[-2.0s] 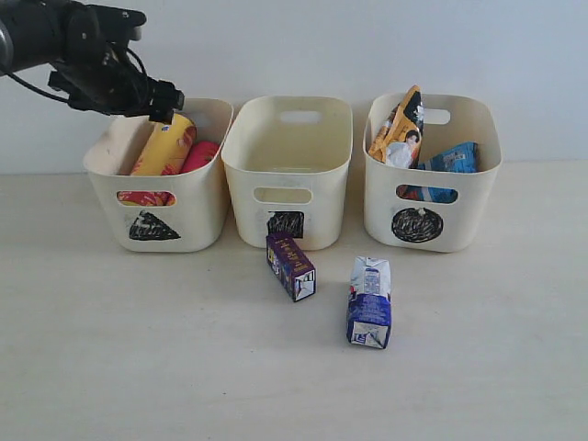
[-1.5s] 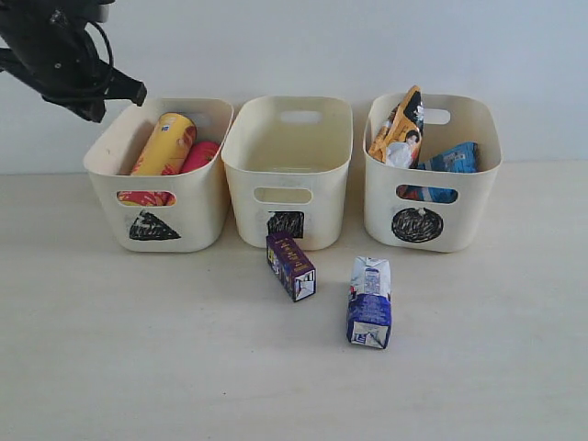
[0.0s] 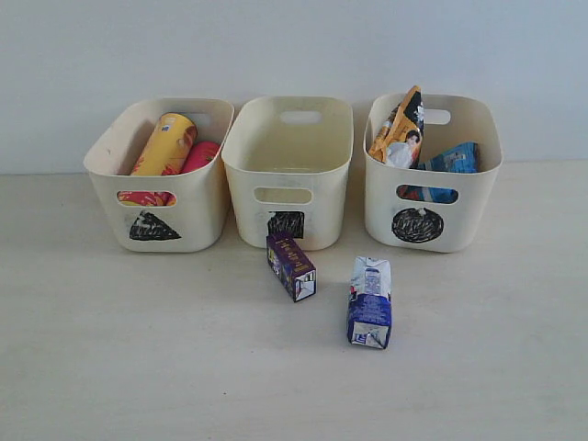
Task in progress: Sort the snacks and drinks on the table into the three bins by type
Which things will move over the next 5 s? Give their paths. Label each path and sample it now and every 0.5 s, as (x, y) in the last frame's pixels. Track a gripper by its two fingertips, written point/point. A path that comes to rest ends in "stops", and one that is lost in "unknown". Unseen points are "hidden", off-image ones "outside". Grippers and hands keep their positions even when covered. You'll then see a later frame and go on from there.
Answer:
robot's right gripper: outside outside outside outside outside outside outside outside (555, 194)/(555, 194) (460, 225)/(460, 225) (386, 252)/(428, 238)

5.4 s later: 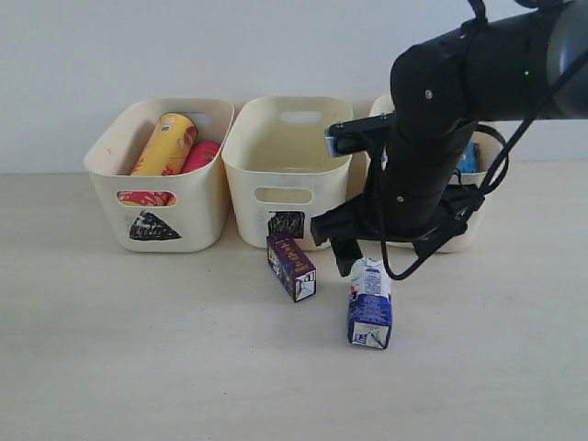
blue and white milk carton: (369, 303) (369, 303) (368, 303) (341, 227) (313, 151) (290, 99) (298, 109) (295, 174) (296, 186) stops
robot's right gripper: (345, 267)/(412, 251) (334, 296)/(397, 281) (343, 313)/(382, 303) (356, 262)/(390, 250) (311, 155)/(342, 142) (277, 114)/(305, 102) (284, 122)/(310, 113) (281, 117)/(323, 104) (306, 133)/(350, 115) (300, 207)/(336, 195) (266, 262)/(313, 238)

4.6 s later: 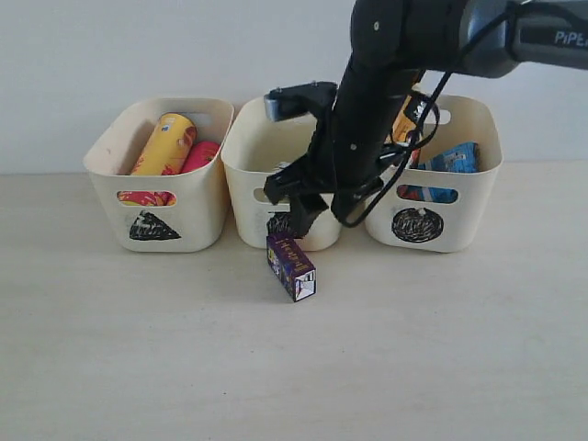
purple drink carton: (291, 266) (291, 266) (291, 266) (297, 251) (287, 191) (271, 128) (278, 173) (282, 200) stops
robot's right gripper: (296, 228)/(333, 215) (267, 268)/(314, 244) (270, 282)/(306, 262) (288, 279)/(304, 270) (277, 191)/(295, 181) (266, 123)/(284, 114) (289, 131)/(312, 124) (278, 137)/(325, 123) (334, 143)/(334, 143) (461, 130)/(461, 130) outside

